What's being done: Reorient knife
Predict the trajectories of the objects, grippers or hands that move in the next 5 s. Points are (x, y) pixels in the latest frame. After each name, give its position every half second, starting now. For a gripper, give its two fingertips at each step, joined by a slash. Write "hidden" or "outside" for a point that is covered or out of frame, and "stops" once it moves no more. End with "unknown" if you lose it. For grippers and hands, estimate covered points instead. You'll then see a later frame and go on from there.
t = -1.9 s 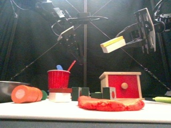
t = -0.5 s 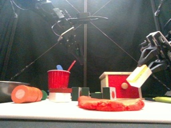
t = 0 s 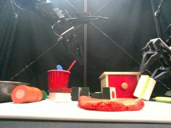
yellow and white sushi block: (145, 88) (140, 89) stops
dark green ring: (80, 59) (80, 59) (74, 74) (70, 84) (69, 86) (68, 89) stops
left gripper: (83, 62)/(81, 64) (83, 62)/(81, 64) (82, 66)/(78, 67) (81, 63)/(76, 66) (78, 52)/(75, 57) (76, 41)/(73, 48) (72, 30)/(70, 40) (70, 31)/(68, 41) (67, 25)/(64, 33) (67, 25)/(64, 34) (67, 26)/(64, 35)
right gripper: (141, 72)/(150, 80) (138, 66)/(149, 81) (135, 62)/(144, 76) (132, 56)/(139, 71) (130, 50)/(135, 65) (128, 43)/(130, 58) (126, 36)/(126, 51) (125, 37)/(126, 52) (124, 38)/(125, 53) (122, 37)/(123, 52) (120, 37)/(122, 52)

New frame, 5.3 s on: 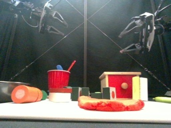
red plastic knife: (64, 77) (64, 77) (64, 77) (64, 77) (64, 77) (64, 77) (64, 77) (64, 77) (64, 77) (64, 74) (63, 65)
left gripper: (68, 26)/(64, 35) (69, 35)/(65, 43) (70, 44)/(66, 50) (71, 48)/(67, 52) (68, 50)/(65, 52) (67, 52)/(64, 54) (71, 54)/(66, 56) (74, 58)/(70, 61) (76, 67)/(73, 68) (75, 63)/(73, 64) (72, 52)/(71, 54)
right gripper: (119, 37)/(121, 52) (119, 37)/(120, 52) (118, 38)/(120, 53) (118, 37)/(119, 52) (118, 38)/(119, 52) (117, 39)/(119, 53) (116, 40)/(118, 55) (116, 41)/(118, 56) stops

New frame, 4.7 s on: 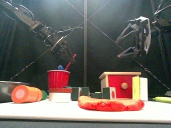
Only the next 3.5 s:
red plastic knife: (64, 72) (62, 60) (69, 57) (78, 58) (88, 58) (85, 57) (82, 56) (80, 56)
left gripper: (75, 61)/(73, 63) (71, 46)/(69, 47) (78, 43)/(76, 45) (87, 44)/(86, 45) (97, 44)/(95, 46) (97, 45)/(95, 47) (97, 46)/(95, 48) (96, 47)/(95, 48)
right gripper: (116, 42)/(118, 56) (114, 41)/(117, 56) (109, 38)/(111, 53) (102, 35)/(104, 50) (95, 32)/(98, 47) (95, 36)/(97, 46) (96, 41)/(97, 45) (96, 43)/(97, 45)

